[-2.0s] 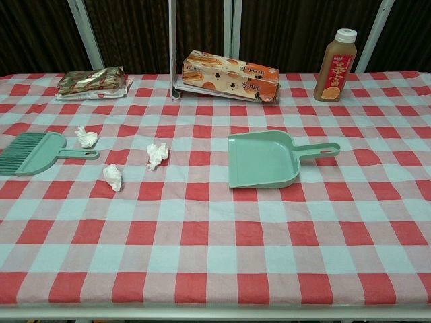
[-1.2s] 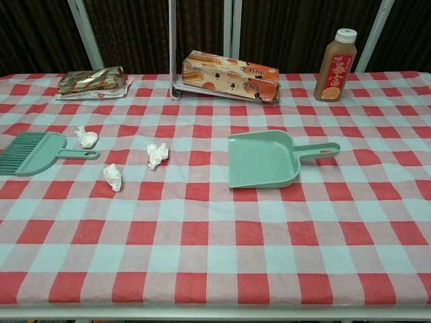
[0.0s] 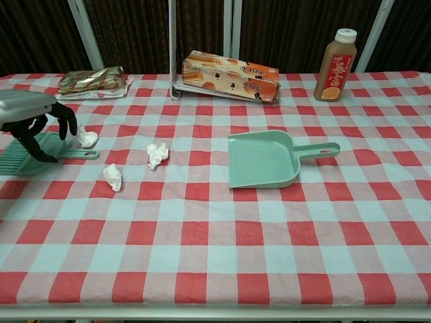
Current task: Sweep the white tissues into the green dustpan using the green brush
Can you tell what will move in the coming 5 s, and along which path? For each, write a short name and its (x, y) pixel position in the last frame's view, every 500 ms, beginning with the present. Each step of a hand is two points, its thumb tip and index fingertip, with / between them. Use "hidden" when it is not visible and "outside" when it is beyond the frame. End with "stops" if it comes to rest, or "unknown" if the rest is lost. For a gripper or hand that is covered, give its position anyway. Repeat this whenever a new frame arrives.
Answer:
green brush: (40, 154) (40, 154) (40, 154) (43, 154) (46, 153) (46, 153) (46, 154) (40, 143) (26, 114) (15, 116) (15, 118)
crumpled white tissue: (86, 137) (86, 137) (88, 137) (89, 135) (93, 134) (96, 134) stops
left robot hand: (57, 161)/(63, 139) (65, 161)/(65, 146) (62, 161)/(59, 148) (67, 161)/(57, 151) (72, 160)/(69, 144) (76, 158)/(75, 142) (76, 160)/(71, 147) (69, 145)/(64, 132) (51, 106)/(46, 94) (40, 110)/(35, 98) (41, 114)/(35, 101)
right robot hand: outside outside outside outside outside outside outside outside (418, 147)/(384, 109) (332, 155)/(314, 136) (318, 158)/(304, 143)

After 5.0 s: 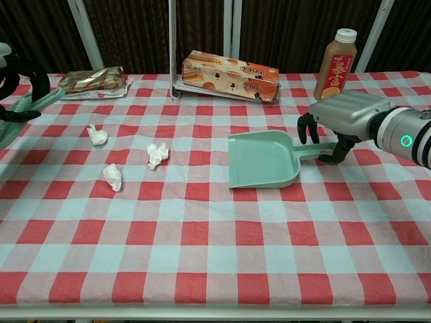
green brush: (15, 118) (15, 115) (39, 116) (92, 134) (134, 142) (150, 130) (110, 136) (121, 155) (154, 157) (183, 147) (175, 130)
green dustpan: (271, 159) (264, 157) (249, 152) (234, 156) (223, 158) (214, 160) (226, 166) (218, 171) (209, 171) (205, 170) (205, 170)
crumpled white tissue: (98, 136) (98, 136) (100, 137) (104, 139) (136, 150) (156, 159) (160, 165) (160, 165) (161, 165) (190, 163) (195, 159)
crumpled white tissue: (158, 155) (158, 155) (158, 155) (158, 155) (158, 155) (179, 156) (197, 163) (189, 168) (181, 168) (207, 166) (215, 164)
crumpled white tissue: (112, 177) (112, 177) (112, 177) (112, 177) (120, 181) (138, 189) (138, 192) (138, 192) (143, 194) (197, 184) (217, 180)
left robot hand: (41, 114)/(35, 101) (41, 111)/(34, 99) (62, 109)/(57, 99) (114, 124)/(111, 114) (155, 128)/(152, 119) (168, 111)/(165, 103) (127, 118)/(124, 110) (139, 137)/(133, 129) (172, 139)/(164, 131) (202, 126)/(194, 119) (194, 109)/(186, 102)
right robot hand: (318, 158)/(304, 143) (308, 153)/(297, 140) (293, 147)/(283, 135) (277, 149)/(268, 138) (266, 153)/(257, 141) (257, 157)/(247, 145) (269, 155)/(258, 144) (261, 158)/(249, 147) (253, 159)/(241, 147) (250, 161)/(239, 148) (249, 161)/(238, 149)

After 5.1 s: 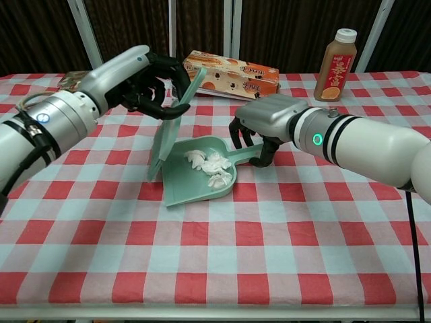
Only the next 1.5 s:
green brush: (172, 126) (88, 118) (73, 159) (73, 161)
green dustpan: (205, 170) (222, 163) (231, 164) (231, 164)
crumpled white tissue: (195, 159) (212, 152) (221, 151) (221, 151)
crumpled white tissue: (216, 164) (233, 158) (240, 160) (240, 160)
crumpled white tissue: (220, 180) (237, 174) (226, 172) (227, 174)
left robot hand: (190, 106)/(182, 99) (111, 105)/(104, 94) (88, 149)/(92, 132) (20, 113)/(25, 78)
right robot hand: (249, 161)/(238, 149) (266, 156)/(256, 143) (289, 161)/(253, 110) (357, 113)/(329, 56)

